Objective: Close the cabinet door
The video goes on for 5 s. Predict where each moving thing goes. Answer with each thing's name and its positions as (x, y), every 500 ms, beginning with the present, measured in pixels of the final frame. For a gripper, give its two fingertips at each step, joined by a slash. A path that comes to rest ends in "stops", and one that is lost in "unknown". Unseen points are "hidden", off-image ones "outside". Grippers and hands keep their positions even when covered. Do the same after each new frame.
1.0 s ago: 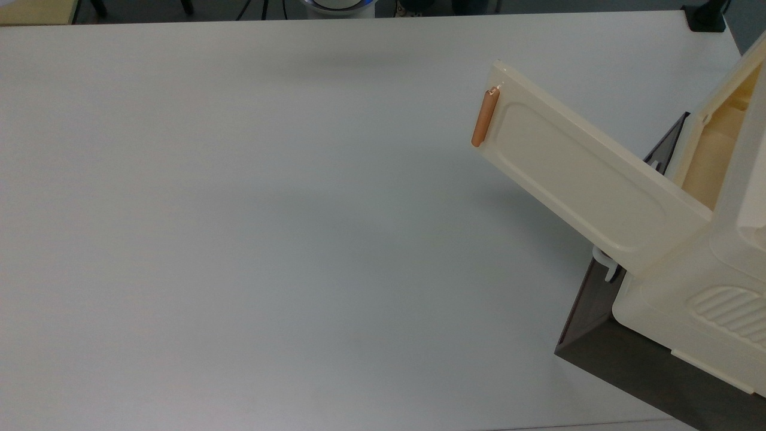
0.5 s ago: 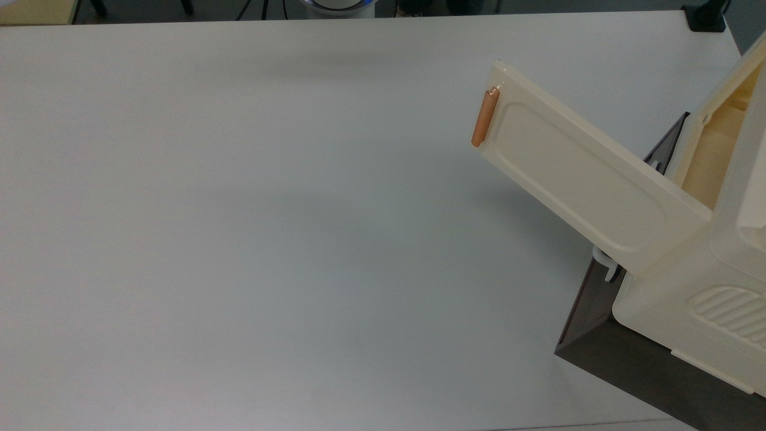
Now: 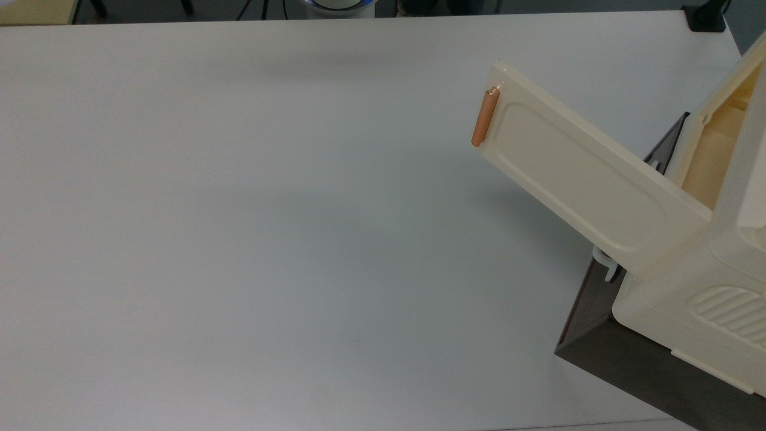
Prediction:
cream cabinet door with copper handle: (582, 176) (582, 176) (582, 176) (582, 176) (582, 176) (582, 176) (582, 176) (582, 176) (584, 174) (615, 164) (668, 153)
gripper: outside outside outside outside outside (266, 11)/(283, 4) (317, 41)/(331, 34) (392, 79)/(397, 78) (471, 101)/(474, 100) (549, 94)/(551, 93) (625, 90)/(628, 89)

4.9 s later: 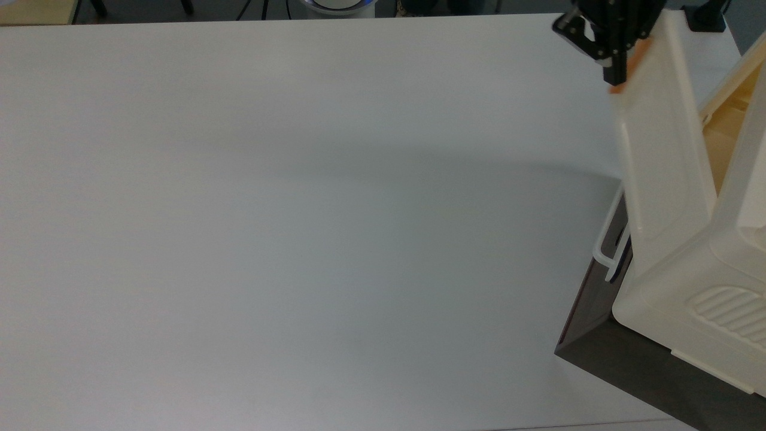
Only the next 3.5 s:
cream cabinet door with copper handle: (662, 151) (696, 163) (703, 165) stops
gripper: (616, 86)/(619, 85) (670, 82)/(674, 80) (687, 88)/(696, 82) (638, 75)/(660, 62) (498, 44)/(558, 22) (349, 5)/outside (215, 3)/(286, 9) (196, 4)/(265, 10)

